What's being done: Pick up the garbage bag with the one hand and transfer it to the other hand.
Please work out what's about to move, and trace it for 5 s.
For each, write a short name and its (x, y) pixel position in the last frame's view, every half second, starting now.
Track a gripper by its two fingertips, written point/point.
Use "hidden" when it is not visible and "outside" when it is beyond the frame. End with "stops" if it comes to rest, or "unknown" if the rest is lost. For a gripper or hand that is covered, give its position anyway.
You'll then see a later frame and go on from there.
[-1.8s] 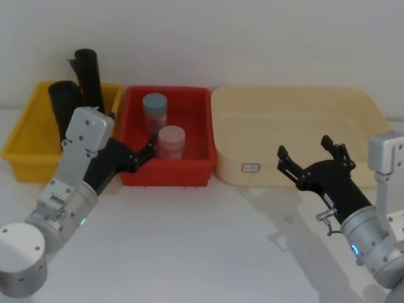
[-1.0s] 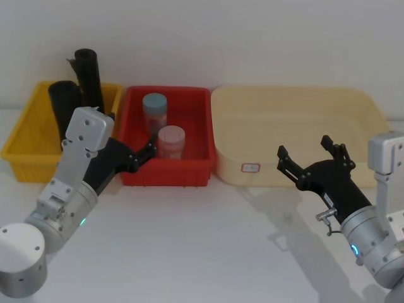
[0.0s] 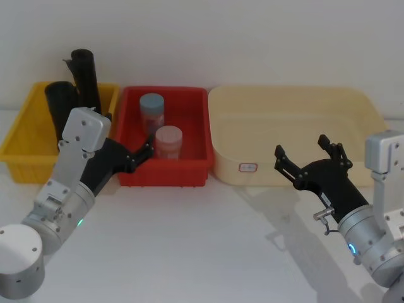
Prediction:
robot's right gripper: (289, 155)/(331, 145) (289, 155)/(331, 145) (282, 145)/(321, 134) (259, 117)/(293, 105) (221, 90)/(248, 81) (188, 89)/(214, 80) (171, 112)/(196, 97) (165, 134)/(188, 117) (169, 143)/(192, 125) (172, 147)/(195, 130) (174, 145)/(191, 133)

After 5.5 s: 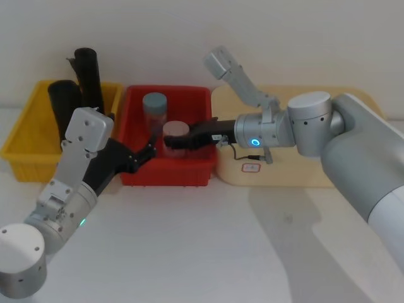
toothpick jar with pink lid: (175, 140) (190, 110) (232, 71) (281, 60) (302, 118) (315, 130) (319, 129) stops
robot's left gripper: (132, 112)/(171, 135) (132, 112)/(171, 135) (132, 112)/(171, 135) (132, 112)/(171, 135) (132, 112)/(171, 135) (123, 105)/(163, 127) (82, 94)/(124, 116) (52, 93)/(94, 115) (41, 98)/(81, 118) (46, 102)/(84, 120) (63, 104)/(97, 121)
robot's right gripper: (175, 143)/(190, 132) (189, 112)/(206, 101) (235, 66)/(255, 57) (286, 59)/(309, 52) (306, 88)/(333, 83) (309, 118)/(342, 113) (311, 129)/(343, 125) (312, 132)/(344, 128) stops

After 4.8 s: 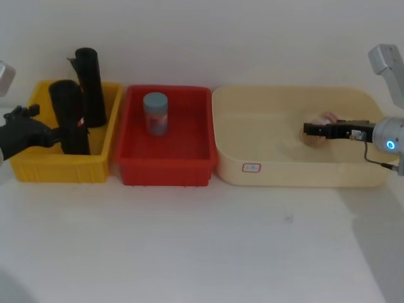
black garbage bag roll: (70, 121) (70, 121) (70, 121) (70, 121) (70, 121) (67, 121) (66, 119) (61, 106) (51, 81) (73, 70) (114, 60)
robot's left gripper: (58, 102)/(93, 120) (73, 108)/(105, 125) (80, 111)/(111, 127) (81, 111)/(106, 124) (85, 113)/(100, 121) (86, 114)/(99, 121) (86, 113)/(99, 120) (83, 98)/(96, 105) (72, 74)/(85, 82) (93, 69)/(104, 78) (145, 51)/(154, 59)
robot's right gripper: (313, 133)/(344, 130) (313, 133)/(344, 130) (313, 133)/(344, 130) (313, 133)/(344, 130) (313, 133)/(344, 130) (313, 133)/(344, 130) (313, 133)/(344, 130) (313, 133)/(344, 130) (313, 129)/(345, 125) (319, 92)/(350, 89) (330, 33)/(362, 32)

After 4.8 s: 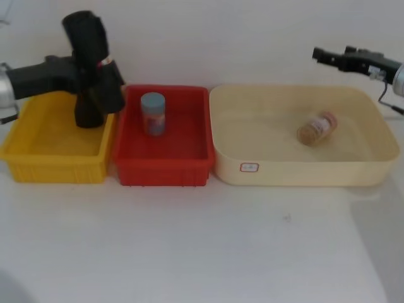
black garbage bag roll: (96, 62) (141, 56) (181, 54) (201, 66) (207, 70) (205, 70) (200, 65) (199, 62) (200, 62) (198, 61) (197, 59)
robot's left gripper: (120, 60)/(130, 68) (172, 46)/(180, 55) (205, 56)/(212, 66) (221, 66)/(227, 77) (227, 72)/(233, 83) (226, 71)/(232, 82) (221, 63)/(227, 75) (220, 64)/(226, 75) (222, 63)/(228, 74) (219, 61)/(225, 72) (222, 60)/(228, 71)
robot's right gripper: (325, 59)/(356, 57) (330, 20)/(362, 18) (307, 40)/(335, 32) (274, 70)/(298, 50) (245, 83)/(265, 54) (234, 71)/(254, 42) (227, 61)/(246, 35) (217, 55)/(236, 28) (209, 50)/(228, 24) (206, 50)/(224, 23) (203, 49)/(222, 25)

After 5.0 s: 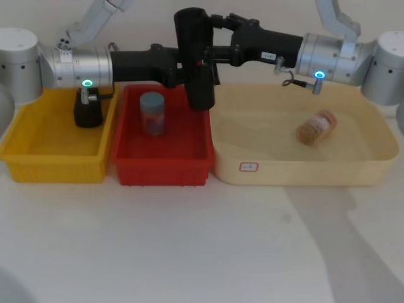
black garbage bag roll: (197, 59) (199, 59) (201, 59) (202, 59) (201, 60) (201, 60) (204, 60) (205, 60) (216, 58) (233, 53) (250, 49)
robot's left gripper: (222, 60)/(228, 71) (225, 60)/(231, 72) (227, 61)/(233, 72) (227, 61)/(233, 72) (227, 61)/(233, 72) (227, 61)/(233, 72) (227, 61)/(233, 72) (227, 61)/(233, 72) (225, 57)/(236, 76) (223, 53)/(237, 81) (223, 53)/(237, 81)
robot's right gripper: (203, 49)/(222, 25) (195, 48)/(214, 24) (187, 52)/(205, 24) (184, 52)/(198, 26) (185, 47)/(194, 31) (186, 46)/(193, 32) (185, 47)/(193, 32) (185, 47)/(193, 32) (186, 47)/(193, 33) (198, 43)/(207, 29) (229, 35)/(241, 21)

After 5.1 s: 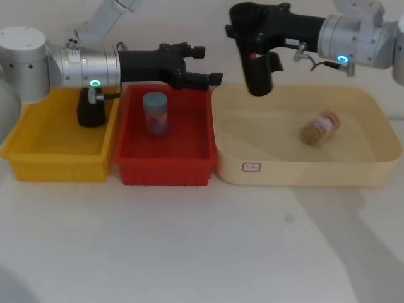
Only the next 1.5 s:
toothpick jar with pink lid: (319, 129) (323, 131) (328, 133) (332, 135)
black garbage bag roll: (254, 49) (267, 70) (281, 92) (294, 114)
robot's right gripper: (236, 33)/(248, 20) (272, 31)/(293, 11) (296, 30)/(329, 2) (304, 29)/(338, 1)

